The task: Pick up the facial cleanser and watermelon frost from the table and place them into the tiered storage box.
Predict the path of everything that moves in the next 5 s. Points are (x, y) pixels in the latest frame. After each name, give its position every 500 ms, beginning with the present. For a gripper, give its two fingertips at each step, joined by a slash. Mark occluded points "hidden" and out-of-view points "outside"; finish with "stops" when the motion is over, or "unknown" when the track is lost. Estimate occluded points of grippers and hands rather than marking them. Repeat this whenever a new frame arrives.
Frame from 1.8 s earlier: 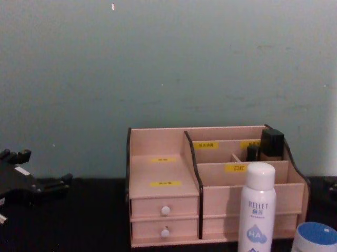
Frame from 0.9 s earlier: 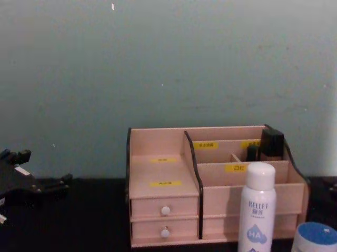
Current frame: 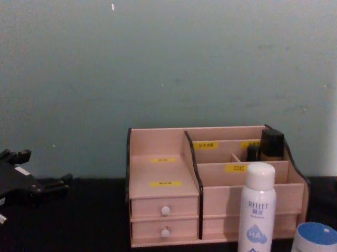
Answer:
white spray bottle: (258, 219) (258, 219) (258, 219) (258, 219) (258, 219) (258, 219) (258, 219) (258, 219) (259, 218) (258, 218) (256, 200)
robot's right gripper: outside (314, 199)/outside (279, 209)/(312, 182) (260, 216)/(291, 192) (248, 217)/(279, 194) (243, 220)/(274, 199) (241, 217)/(272, 197) (241, 218)/(272, 198) (247, 213)/(265, 201) (247, 213)/(265, 201) (246, 203)/(263, 191)

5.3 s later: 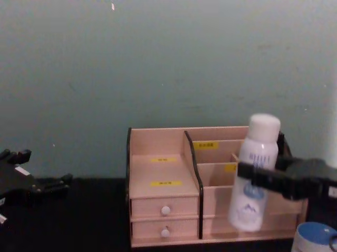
white spray bottle: (255, 173) (249, 133) (248, 114) (244, 110) (239, 108) (235, 109) (227, 114) (224, 121) (223, 128) (223, 134) (223, 139)
robot's right gripper: (243, 167)/(261, 159) (238, 129)/(257, 124) (237, 110)/(257, 106) (232, 107)/(251, 103) (230, 100)/(248, 97) (225, 102)/(244, 100) (217, 109)/(235, 106) (215, 116)/(232, 114) (213, 125)/(231, 122) (214, 132)/(231, 128) (213, 136)/(231, 133)

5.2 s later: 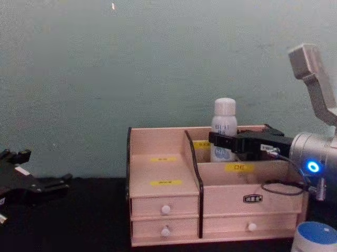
white spray bottle: (223, 141) (224, 141) (223, 145) (222, 149) stops
robot's right gripper: (214, 137)/(231, 133) (214, 137)/(231, 133) (209, 138)/(237, 133) (208, 138)/(237, 132) (217, 117)/(247, 111) (247, 113)/(277, 104) (296, 148)/(324, 135) (320, 198)/outside (315, 223)/outside (313, 233)/outside (308, 237)/(333, 217)

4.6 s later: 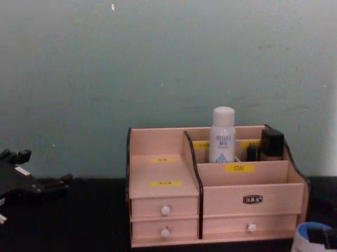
clear jar with blue lid: (315, 250) (315, 250) (315, 250) (315, 250) (315, 250) (315, 250) (314, 250) (314, 250) (314, 250) (313, 251) (307, 250)
robot's right gripper: (312, 234)/(336, 215) (307, 238)/(332, 218) (306, 243)/(331, 223) (305, 247)/(330, 227) (306, 251)/(331, 231) (306, 250)/(331, 231) (306, 250)/(331, 230) (308, 247)/(327, 232) (308, 247)/(327, 232) (308, 248)/(327, 233) (303, 247)/(320, 231)

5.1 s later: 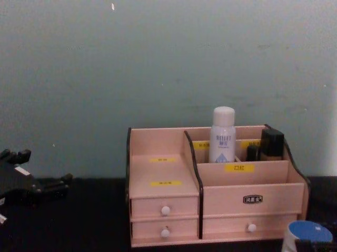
clear jar with blue lid: (306, 249) (280, 231) (246, 209) (214, 188) (193, 174) (181, 167) (172, 163) (165, 158) (165, 158) (165, 162) (165, 162)
robot's right gripper: (300, 245)/(316, 229) (277, 232)/(292, 214) (236, 202)/(251, 184) (207, 181)/(223, 165) (185, 166)/(203, 151) (173, 164)/(191, 150) (165, 157)/(183, 145) (158, 151)/(176, 141) (157, 151)/(176, 142) (157, 156)/(176, 147) (157, 156)/(176, 147)

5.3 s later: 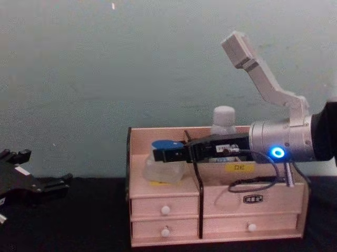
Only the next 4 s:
robot's right gripper: (157, 156)/(176, 147) (157, 156)/(176, 148) (154, 158)/(180, 147) (154, 158)/(180, 147) (158, 139)/(185, 126) (210, 136)/(234, 123) (308, 149)/outside outside outside

